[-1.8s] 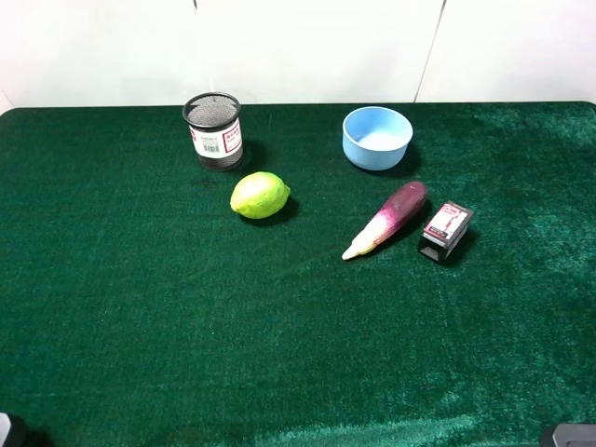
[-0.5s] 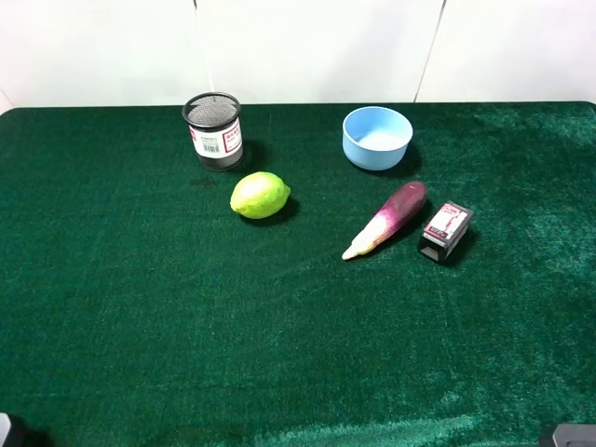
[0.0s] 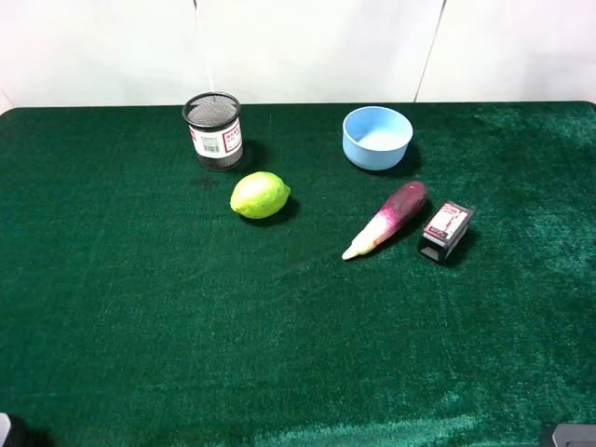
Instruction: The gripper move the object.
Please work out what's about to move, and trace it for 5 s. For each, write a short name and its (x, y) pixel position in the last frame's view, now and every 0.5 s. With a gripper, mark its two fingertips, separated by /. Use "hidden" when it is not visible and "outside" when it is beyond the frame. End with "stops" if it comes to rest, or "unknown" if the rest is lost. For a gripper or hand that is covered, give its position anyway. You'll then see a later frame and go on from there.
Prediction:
light blue plastic bowl: (377, 138) (377, 138) (377, 138) (377, 138) (377, 138) (377, 138) (377, 136) (376, 126) (383, 87) (363, 51) (282, 52)
black two-finger gripper: outside (471, 48)/(550, 35) (429, 63)/(499, 57) (395, 97)/(456, 95) (384, 139)/(439, 135) (385, 145)/(431, 142) (400, 142)/(413, 141) (403, 133)/(410, 132) (413, 93)/(419, 93) (396, 57)/(403, 57) (321, 57)/(330, 56)

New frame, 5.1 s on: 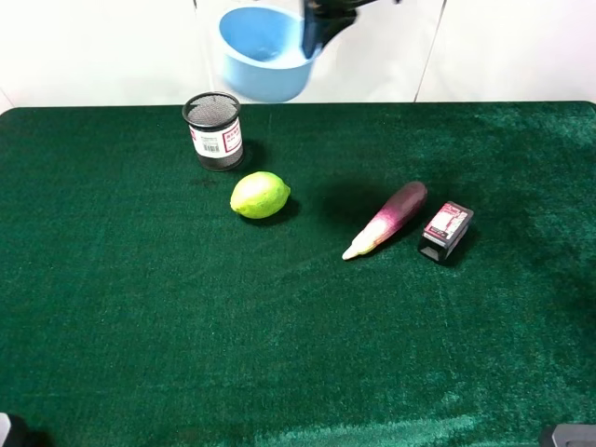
light blue plastic bowl: (267, 53) (178, 123) (129, 185) (144, 219) (164, 233) stops
black two-finger gripper: (307, 59)/(316, 57) (228, 120)/(237, 116) (181, 175)/(189, 170) (189, 207)/(196, 202) (203, 221)/(209, 216) (194, 223)/(220, 204) (180, 223)/(230, 187) (152, 196)/(220, 155) (125, 165)/(204, 124) (198, 183)/(277, 127) (284, 167)/(369, 102)

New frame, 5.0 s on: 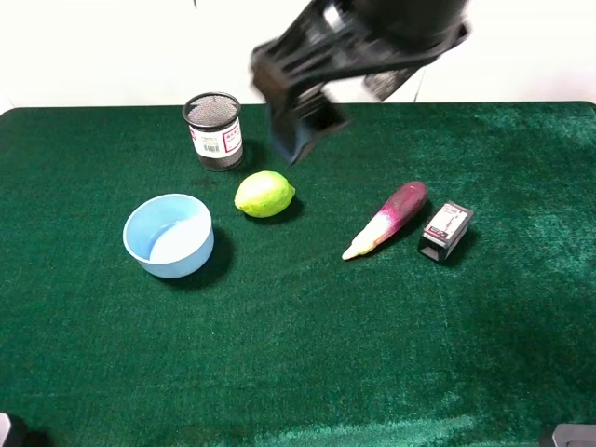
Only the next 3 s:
black two-finger gripper: (291, 165)/(377, 100) (410, 107)/(480, 47) outside outside outside outside outside

